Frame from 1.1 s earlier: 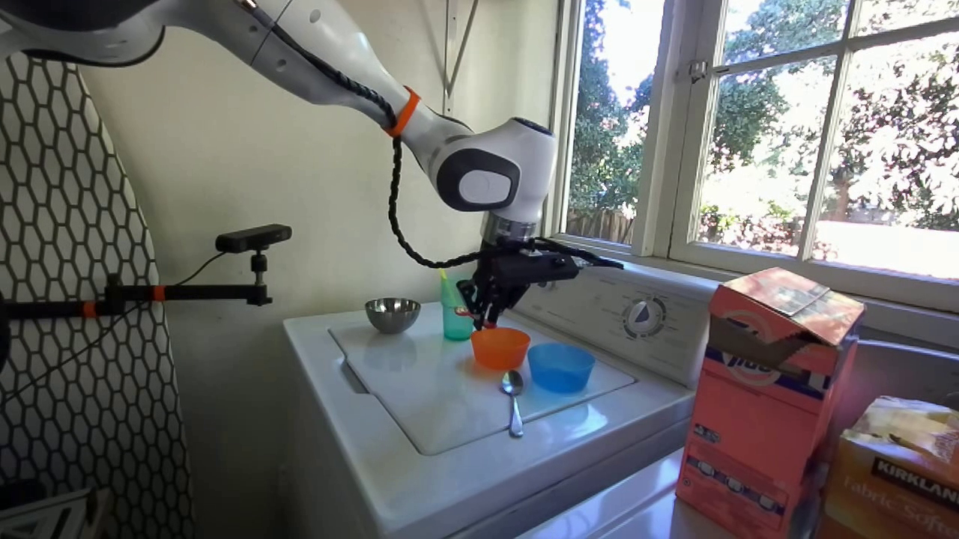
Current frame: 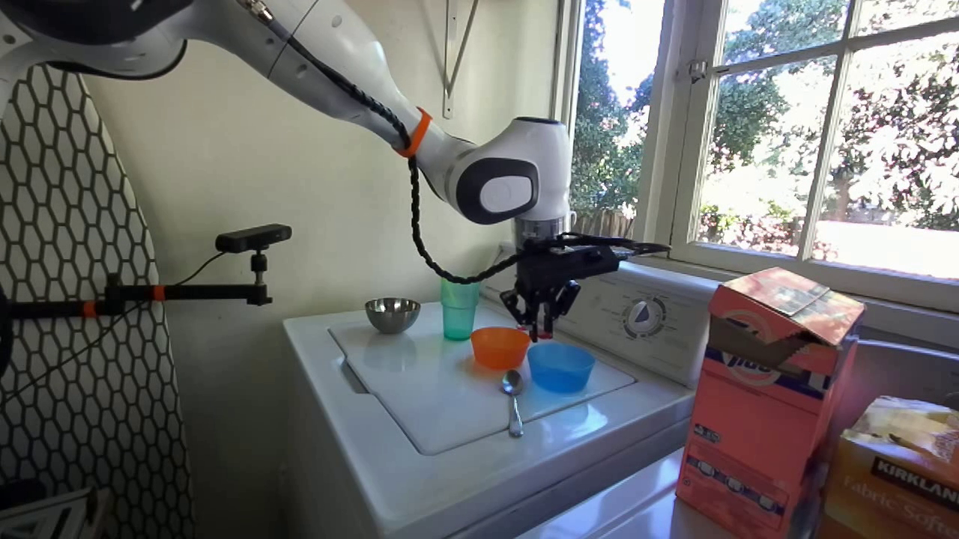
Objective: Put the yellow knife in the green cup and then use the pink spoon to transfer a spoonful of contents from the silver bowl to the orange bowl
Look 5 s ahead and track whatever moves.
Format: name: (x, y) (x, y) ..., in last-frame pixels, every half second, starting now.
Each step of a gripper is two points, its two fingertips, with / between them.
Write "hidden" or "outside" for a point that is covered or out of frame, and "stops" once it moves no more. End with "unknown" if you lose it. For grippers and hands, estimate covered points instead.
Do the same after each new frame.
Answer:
pink spoon: (533, 332) (532, 337) (524, 331) (520, 323) (520, 321) (516, 318) (507, 316) (508, 312) (509, 307) (506, 319) (499, 340)
gripper: (547, 336)/(535, 339) (550, 339)/(539, 344) (539, 331)/(528, 337) (539, 320)/(530, 328) (541, 320)/(532, 327) (535, 307)/(528, 315) (527, 311)/(522, 319) (531, 297)/(527, 305) (528, 286)/(525, 294) (525, 299)/(521, 307) (516, 328)/(509, 336)

